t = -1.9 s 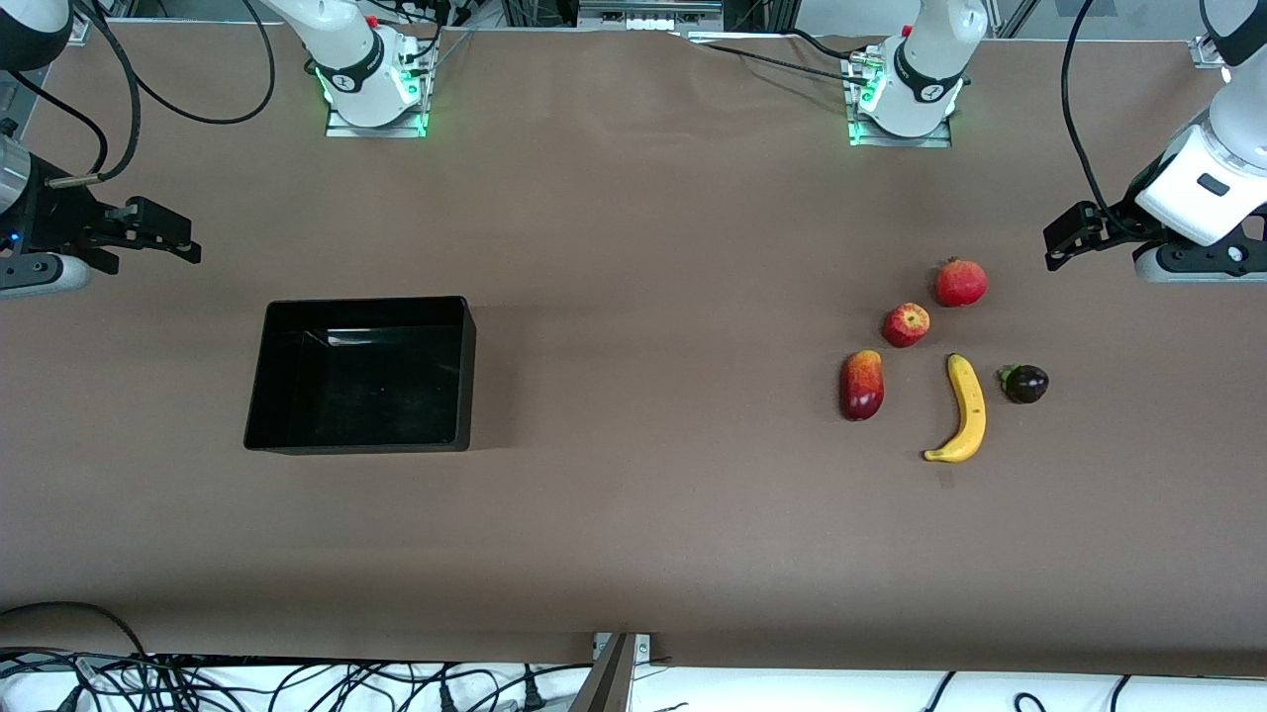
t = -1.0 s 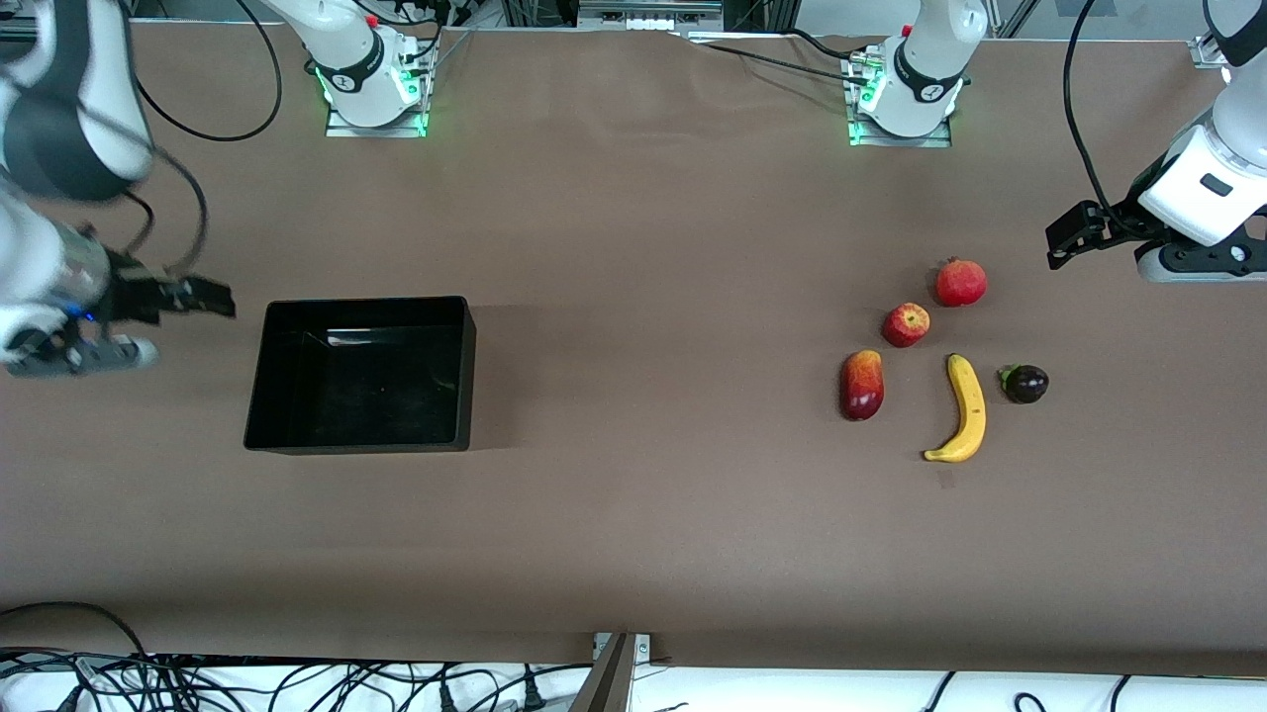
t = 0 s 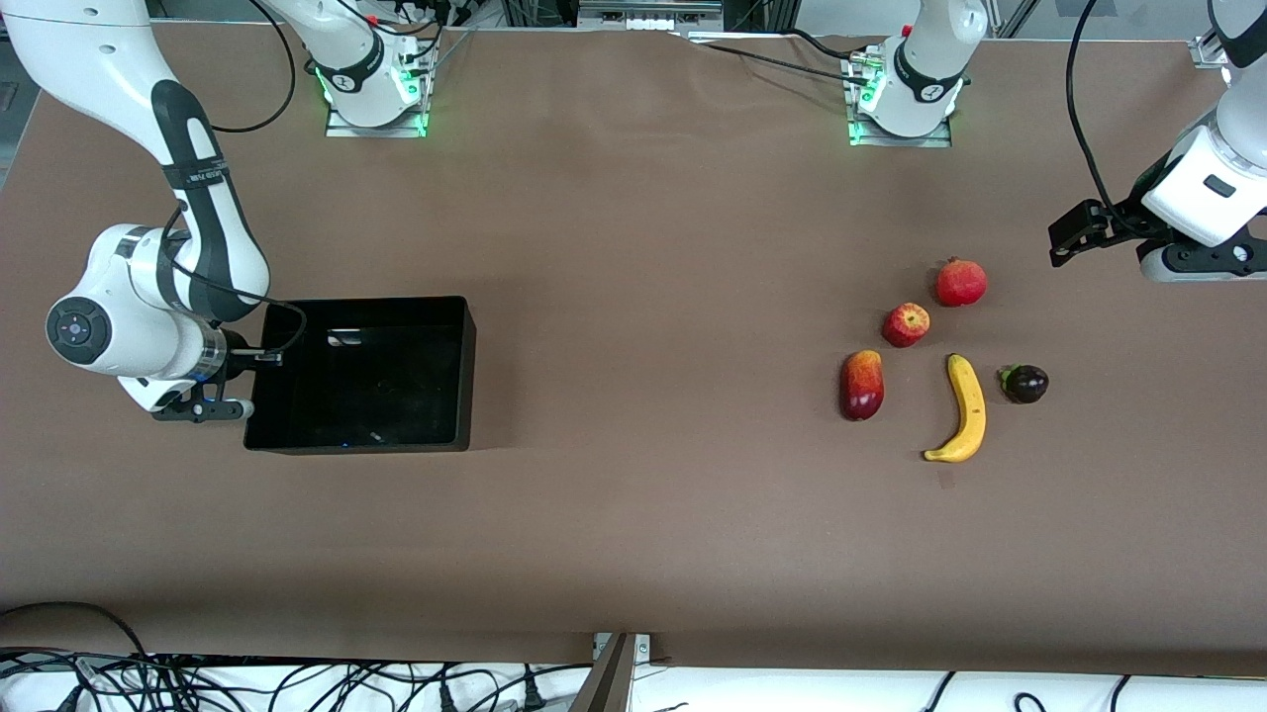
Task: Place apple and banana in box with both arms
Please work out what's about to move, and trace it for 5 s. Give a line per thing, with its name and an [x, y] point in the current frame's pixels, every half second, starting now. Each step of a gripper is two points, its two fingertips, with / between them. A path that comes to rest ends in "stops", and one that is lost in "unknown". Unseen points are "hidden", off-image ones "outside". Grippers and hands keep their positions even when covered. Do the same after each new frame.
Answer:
black box: [360, 374] [464, 375] [568, 375] [655, 375] [716, 374] [752, 374] stops
small red-yellow apple: [907, 324] [907, 324] [907, 324] [907, 324] [907, 324] [907, 324] [907, 324] [907, 322] hidden [847, 312] hidden
robot's left gripper: [1056, 260]/[1136, 257] [1057, 260]/[1136, 257] [1056, 260]/[1136, 257] [1057, 259]/[1138, 257] [987, 249]/[1059, 250] [908, 314]/[967, 321] [885, 319]/[937, 325] [884, 320]/[921, 325] [898, 321]/[941, 325] [774, 326]/[815, 324] [757, 346]/[799, 343]
robot's right gripper: [252, 365]/[287, 365] [268, 371]/[271, 371] [376, 384]/[380, 384] [588, 363]/[592, 362] [639, 369]/[642, 369] [644, 369]/[656, 368] [585, 374]/[638, 372] [422, 338]/[489, 337] [204, 242]/[278, 231] [172, 223]/[247, 214] [150, 226]/[230, 220]

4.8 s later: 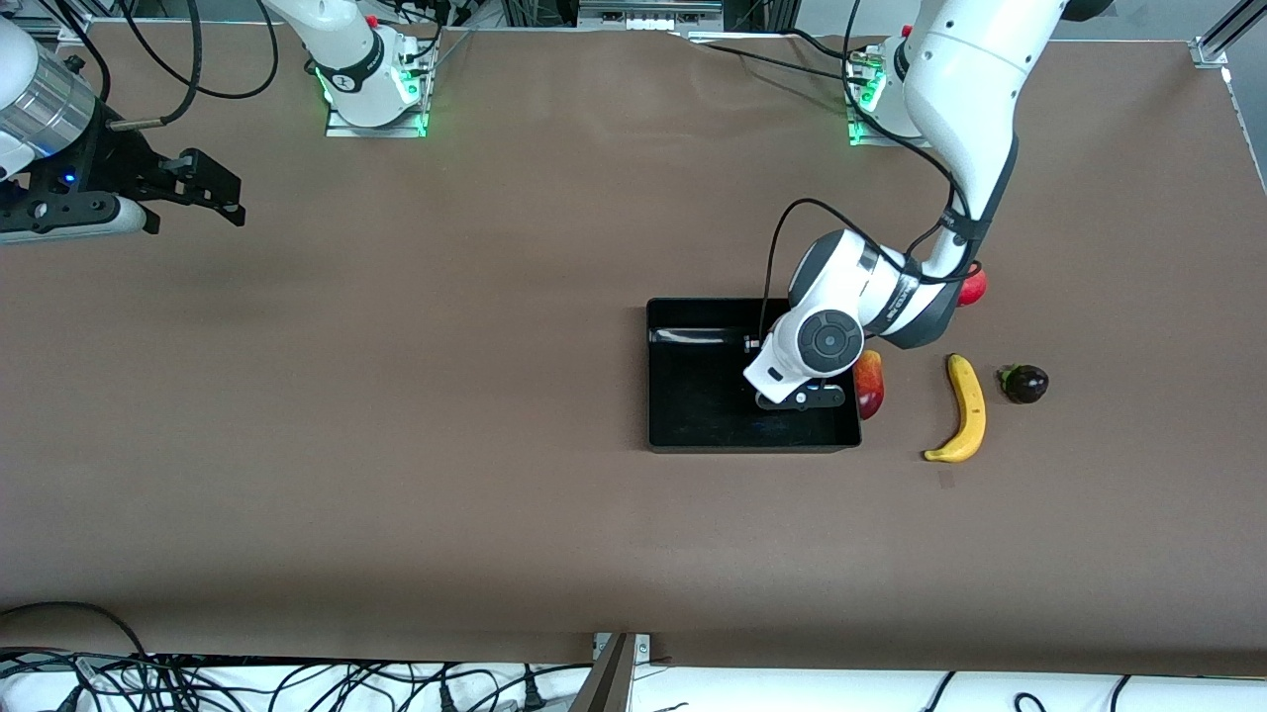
yellow banana: [962, 409] [962, 409] [962, 409] [962, 409] [904, 395] [836, 377] [768, 363] [734, 367] [726, 373] stops
robot's left gripper: [760, 343]/[798, 341] [757, 353]/[811, 349] [935, 377]/[998, 380] [946, 403]/[998, 411] [958, 405]/[977, 409] [915, 376]/[937, 378] [761, 360]/[781, 358] [728, 364]/[746, 363] [742, 386]/[786, 379] [922, 324]/[995, 321] [1013, 275]/[1092, 267]
robot's right gripper: [160, 226]/[238, 219] [140, 234]/[222, 229] [149, 243]/[231, 238] [149, 250]/[231, 244] [150, 250]/[232, 244] [152, 251]/[234, 244] [159, 252]/[241, 244] [165, 252]/[246, 244] stops

